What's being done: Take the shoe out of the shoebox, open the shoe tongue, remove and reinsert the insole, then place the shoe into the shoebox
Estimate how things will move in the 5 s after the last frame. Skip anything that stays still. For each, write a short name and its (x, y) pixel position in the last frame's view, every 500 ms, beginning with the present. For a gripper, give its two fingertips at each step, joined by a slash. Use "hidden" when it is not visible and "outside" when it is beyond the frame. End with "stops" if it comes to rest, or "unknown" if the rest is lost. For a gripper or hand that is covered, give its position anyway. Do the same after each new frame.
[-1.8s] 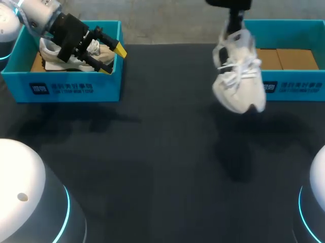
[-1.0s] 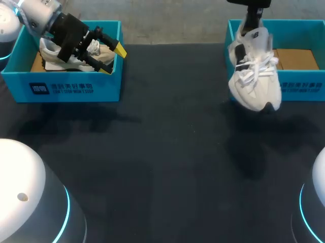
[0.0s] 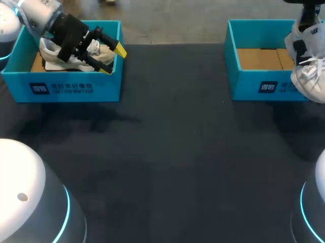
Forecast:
white sneaker: (310, 62) (311, 62) (322, 39) (321, 57) (309, 45) (300, 31) (294, 24) (291, 31) (288, 37) (286, 39) (284, 43)
robot's right gripper: (306, 21)/(306, 18) (307, 22)/(307, 18) outside outside outside outside outside outside outside outside (324, 40)/outside

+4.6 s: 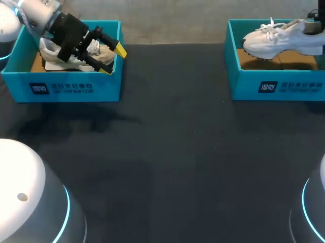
white sneaker: (285, 40) (283, 44) (283, 50) (283, 57) (283, 63) (283, 67) stops
robot's right gripper: outside (324, 41)/outside (323, 48)/outside outside outside outside (322, 72)/outside (314, 60)/outside (308, 49)/outside (304, 50)/outside (303, 52)/outside

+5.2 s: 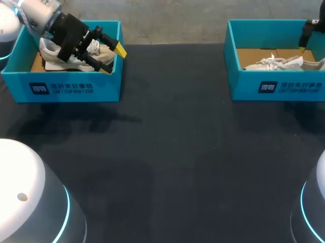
robot's left gripper: (124, 56)/(112, 71) (124, 56)/(112, 71) (124, 56)/(112, 71) (124, 57)/(111, 70) (112, 47)/(96, 57) (88, 42)/(68, 48) (69, 42)/(46, 44) (50, 46)/(25, 46) (51, 44)/(26, 44) (49, 43)/(24, 43) (42, 41)/(17, 40)
robot's right gripper: (303, 52)/outside (304, 57)/outside (303, 67)/outside (301, 73)/outside stops

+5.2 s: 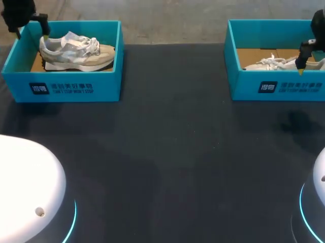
beige and white sneaker: (76, 54) (76, 54) (76, 54) (76, 54) (76, 54) (76, 54) (76, 54) (76, 53) (75, 52) (72, 41) (66, 26)
robot's left gripper: (45, 39)/(20, 37) (49, 38)/(26, 36) (51, 38)/(29, 36) (49, 40)/(34, 39) (47, 44)/(35, 43) (48, 49)/(35, 48) (49, 54)/(36, 53) (48, 57)/(38, 56) (43, 54)/(39, 53) (38, 44)/(33, 44) (30, 28)/(26, 27)

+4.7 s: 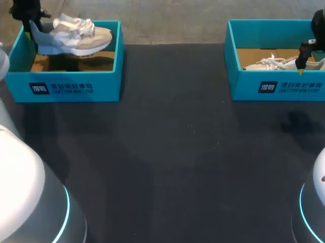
beige and white sneaker: (71, 37) (63, 21) (61, 16) (60, 16) (56, 15) (63, 20) (69, 24) (81, 35) (104, 54) (126, 76) (143, 93)
robot's left gripper: (36, 38)/(32, 38) (26, 22)/(22, 22) (23, 17)/(18, 16) (23, 18)/(18, 17) (17, 17)/(12, 17) (18, 19)/(13, 19) (21, 23)/(16, 23) (36, 39)/(30, 38) (56, 60)/(50, 59) (74, 81)/(68, 80) (90, 98)/(84, 97)

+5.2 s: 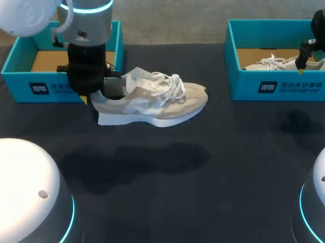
beige and white sneaker: (149, 99) (157, 109) (164, 127) (167, 138) (169, 144) stops
robot's left gripper: (94, 102)/(88, 101) (104, 113)/(98, 113) (114, 128)/(108, 128) (121, 139)/(116, 138) (125, 145)/(120, 144) (134, 143)/(116, 142) (134, 128)/(107, 135) (124, 116)/(100, 131) (122, 117)/(99, 133) (114, 114)/(98, 135) (98, 116)/(89, 138)

